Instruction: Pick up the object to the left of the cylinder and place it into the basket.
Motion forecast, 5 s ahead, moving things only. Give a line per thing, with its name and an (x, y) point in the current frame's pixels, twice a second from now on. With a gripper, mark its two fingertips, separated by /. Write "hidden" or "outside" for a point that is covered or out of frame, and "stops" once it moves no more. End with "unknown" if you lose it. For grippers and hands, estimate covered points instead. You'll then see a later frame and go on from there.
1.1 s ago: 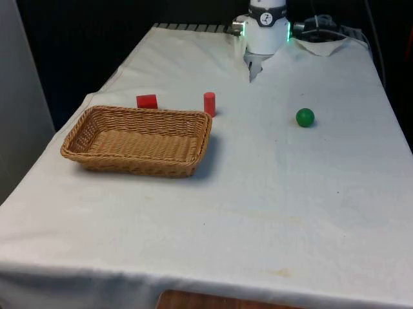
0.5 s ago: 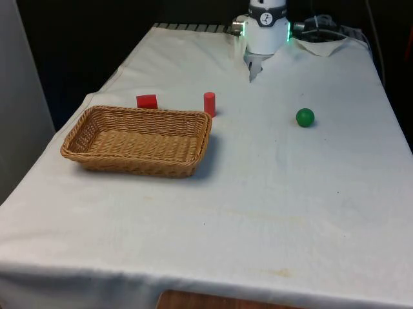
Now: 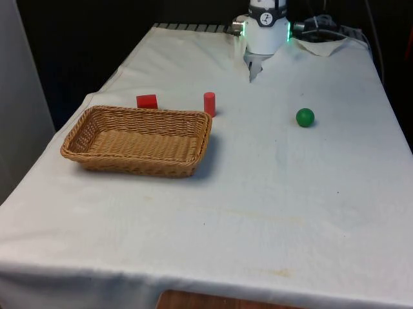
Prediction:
green ball: (305, 117) (305, 117) (305, 117) (305, 117) (305, 117) (305, 117) (305, 117) (305, 117) (304, 114) (303, 111) (301, 108)
black robot gripper: (277, 8)/(325, 9) (292, 21)/(339, 25) (303, 39)/(350, 39) (301, 54)/(345, 56) (295, 77)/(337, 79) (290, 96)/(330, 99) (286, 115)/(325, 118) (286, 115)/(325, 118) (287, 114)/(320, 117) (288, 113)/(316, 115) (290, 111)/(312, 114)

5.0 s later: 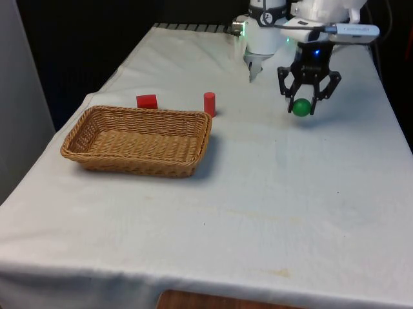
green ball: (301, 108) (289, 103) (273, 99) (249, 97) (223, 96) (197, 95) (174, 102) (154, 114) (137, 131) (134, 139) (134, 139)
black robot gripper: (290, 111)/(312, 114) (277, 107)/(300, 110) (260, 103)/(284, 106) (236, 101)/(260, 105) (210, 100)/(234, 105) (185, 99)/(208, 105) (161, 105)/(185, 111) (142, 116)/(165, 123) (126, 133)/(148, 140) (119, 138)/(148, 147) (113, 123)/(147, 134)

